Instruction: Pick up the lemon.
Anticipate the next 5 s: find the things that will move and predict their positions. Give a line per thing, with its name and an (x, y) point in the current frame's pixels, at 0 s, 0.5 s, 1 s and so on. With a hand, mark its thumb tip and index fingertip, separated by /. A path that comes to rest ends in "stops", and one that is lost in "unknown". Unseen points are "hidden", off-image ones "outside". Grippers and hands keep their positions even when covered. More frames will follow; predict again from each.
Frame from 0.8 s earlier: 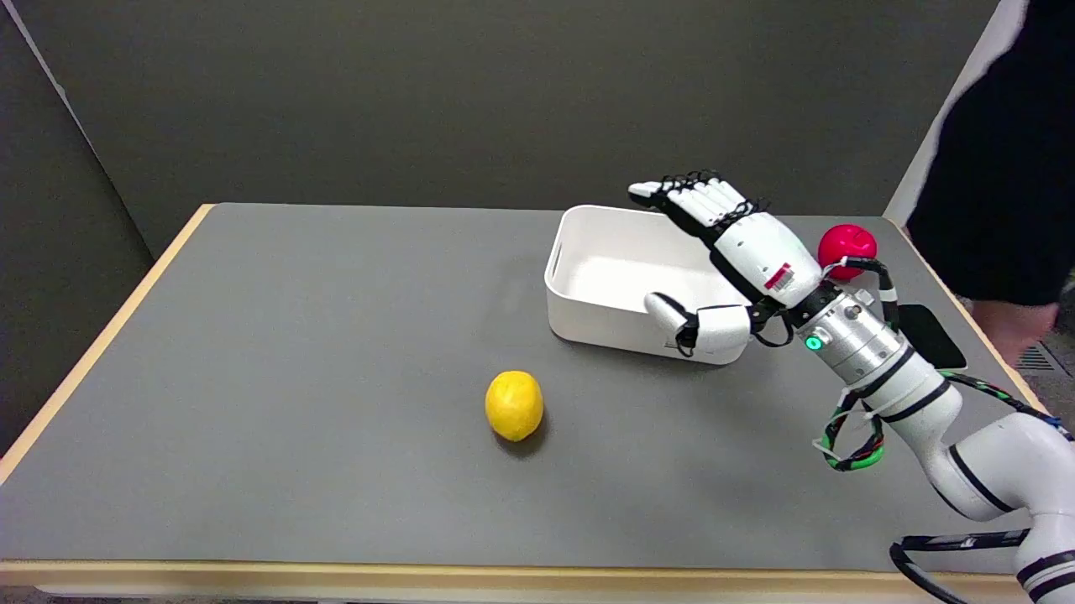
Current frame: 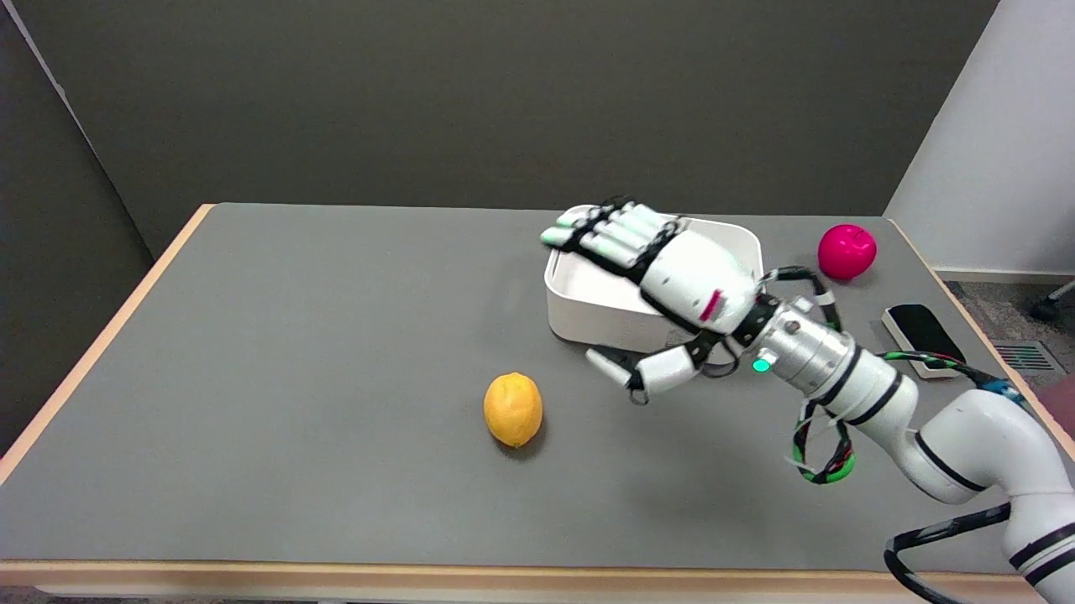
white five-fingered robot hand: (590, 352)/(543, 238) (536, 418)/(469, 319) (525, 451)/(457, 361) (529, 454)/(465, 370) (541, 422)/(468, 360) (547, 409)/(473, 368) (548, 417)/(471, 369) (545, 429)/(468, 366) (535, 439)/(456, 370) (526, 444)/(462, 396) (519, 457)/(474, 405)

